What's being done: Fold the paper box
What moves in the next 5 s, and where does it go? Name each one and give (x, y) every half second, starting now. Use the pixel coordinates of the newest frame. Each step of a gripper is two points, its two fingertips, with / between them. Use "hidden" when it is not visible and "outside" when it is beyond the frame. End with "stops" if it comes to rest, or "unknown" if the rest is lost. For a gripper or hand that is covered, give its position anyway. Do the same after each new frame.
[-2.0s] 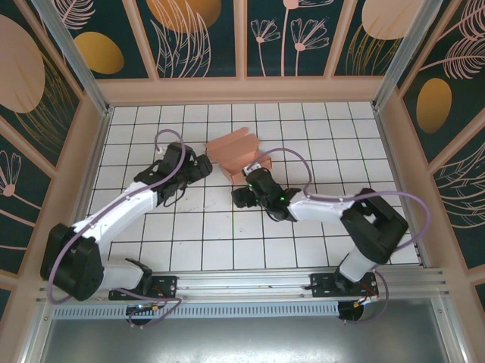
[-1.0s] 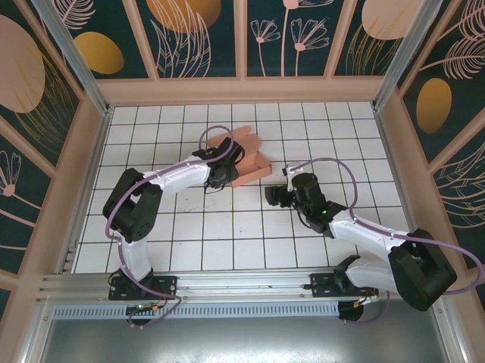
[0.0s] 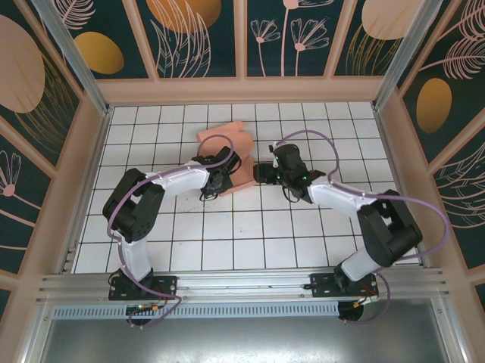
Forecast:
salmon-pink paper box: (230, 159) (230, 159) (230, 159) (231, 159) (232, 158) (234, 157) (235, 154) (235, 149) (235, 145) (234, 142) (230, 140)
robot's left gripper: (216, 189)/(218, 188) (215, 188)/(216, 188) (215, 188)/(216, 188) (215, 187)/(217, 187) (215, 186)/(218, 185) (208, 181)/(217, 178) (173, 191)/(192, 175) (189, 189)/(206, 173) (228, 166)/(237, 160) (230, 165)/(237, 160) (226, 165)/(235, 160)
robot's right gripper: (258, 170)/(276, 168) (253, 168)/(259, 167) (254, 171)/(256, 170) (254, 169)/(254, 169) (256, 169)/(256, 169) (258, 169)/(259, 168) (262, 169)/(262, 169) (256, 149)/(256, 149) (250, 154)/(250, 154) (246, 155)/(246, 155) (246, 153)/(246, 153)

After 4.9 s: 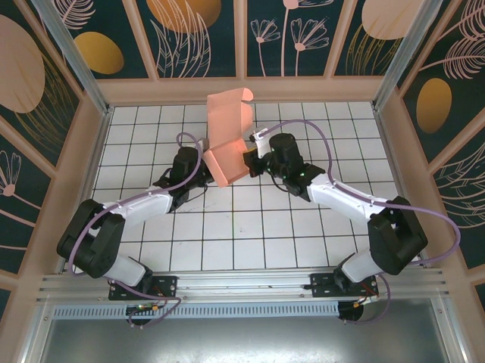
salmon-pink paper box: (228, 140) (239, 140) (252, 159) (258, 168) (261, 168) (261, 168) (261, 168) (261, 168) (261, 168) (258, 169) (253, 171)
robot's left gripper: (226, 165)/(234, 159) (221, 176)/(231, 170) (198, 178)/(209, 170) (194, 177)/(207, 169) (195, 174)/(210, 166) (216, 145)/(232, 143) (226, 148)/(237, 149) (231, 151)/(236, 152) (232, 152)/(239, 152) (236, 152)/(238, 152) (231, 153)/(231, 153)
robot's right gripper: (245, 154)/(245, 153) (262, 153)/(262, 153) (276, 175)/(276, 175) (280, 185)/(283, 185) (275, 174)/(291, 173) (276, 168)/(294, 166) (281, 169)/(299, 167) (284, 166)/(302, 165) (285, 166)/(303, 165) (286, 163)/(304, 162) (290, 147)/(308, 145)

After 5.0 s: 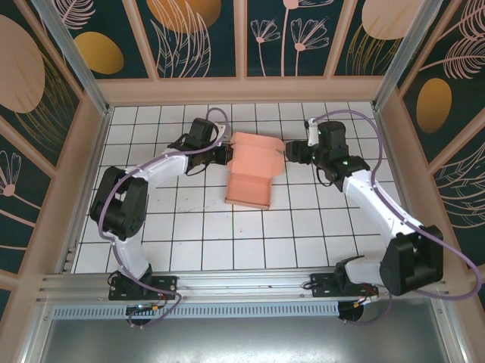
robot's right gripper: (290, 147)/(308, 145) (276, 155)/(292, 148) (275, 158)/(283, 152) (275, 162)/(278, 159) (276, 163)/(280, 160) (276, 166)/(282, 160) (282, 165)/(286, 159) (282, 167)/(286, 161) (283, 168)/(286, 164) (282, 169)/(284, 165) (283, 167)/(283, 167)

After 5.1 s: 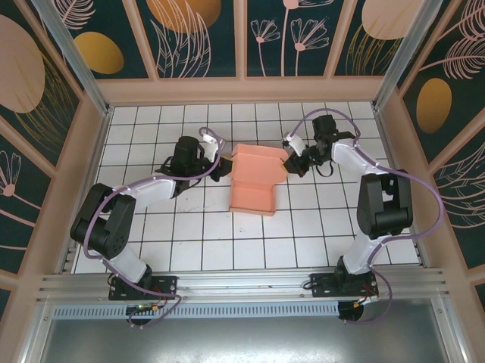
salmon-pink paper box: (256, 178) (259, 179) (261, 182) (262, 182) (264, 181) (265, 180) (265, 178) (262, 174) (259, 166) (265, 164) (266, 167)
robot's left gripper: (232, 161)/(234, 162) (221, 152)/(233, 159) (220, 147)/(232, 155) (220, 151)/(237, 162) (231, 157)/(244, 166) (236, 171)/(238, 172) (237, 171)/(239, 172) (236, 168)/(236, 168) (239, 153)/(239, 153) (243, 153)/(243, 153) (245, 155)/(245, 155)
robot's right gripper: (283, 167)/(283, 167) (284, 164)/(284, 164) (283, 166)/(283, 166) (285, 165)/(285, 165) (285, 164)/(285, 164) (286, 163)/(286, 163) (287, 161)/(287, 161) (286, 161)/(286, 161) (286, 157)/(286, 157) (290, 155)/(290, 155) (289, 160)/(289, 160)

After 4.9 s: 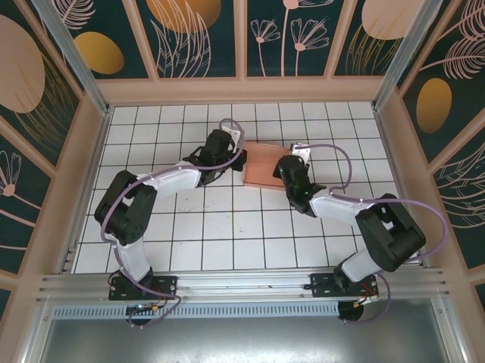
salmon-pink paper box: (266, 166) (266, 170) (266, 170) (263, 169) (262, 171) (262, 169) (261, 173) (259, 178) (257, 183) stops
robot's left gripper: (245, 154)/(245, 154) (245, 156)/(245, 156) (246, 157)/(246, 157) (246, 158)/(246, 158) (243, 163)/(243, 163) (240, 163)/(240, 163) (239, 166)/(239, 166) (238, 171)/(238, 171) (235, 175)/(237, 176) (219, 183)/(235, 188) (201, 161)/(225, 162)
robot's right gripper: (288, 157)/(288, 157) (290, 163)/(290, 163) (289, 165)/(289, 165) (287, 167)/(287, 167) (282, 172)/(286, 173) (278, 174)/(297, 174) (288, 146)/(308, 149) (280, 152)/(297, 156) (276, 163)/(293, 166) (275, 168)/(292, 171) (275, 180)/(293, 182)

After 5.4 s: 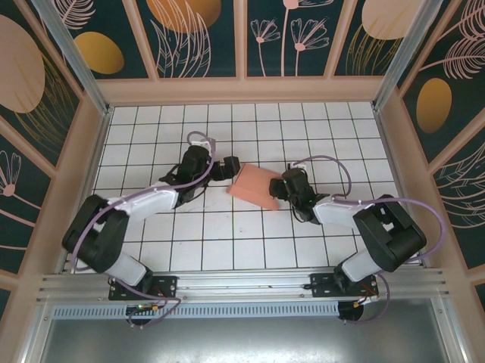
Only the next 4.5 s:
salmon-pink paper box: (256, 187) (264, 183) (263, 185) (261, 187) (261, 184) (262, 181) (262, 179) (269, 164) (272, 147) (272, 147)
robot's left gripper: (214, 164)/(236, 161) (230, 179)/(243, 176) (237, 181)/(245, 179) (240, 179)/(243, 178) (241, 178)/(242, 178) (240, 179)/(241, 179) (231, 176)/(242, 175) (209, 136)/(235, 150) (222, 141)/(239, 162) (232, 149)/(242, 164)
robot's right gripper: (276, 182)/(294, 184) (280, 170)/(304, 173) (284, 166)/(304, 171) (280, 170)/(296, 178) (278, 179)/(290, 190) (275, 179)/(283, 188) (276, 179)/(282, 185) (283, 164)/(288, 169) (289, 149)/(293, 154) (290, 148)/(291, 153)

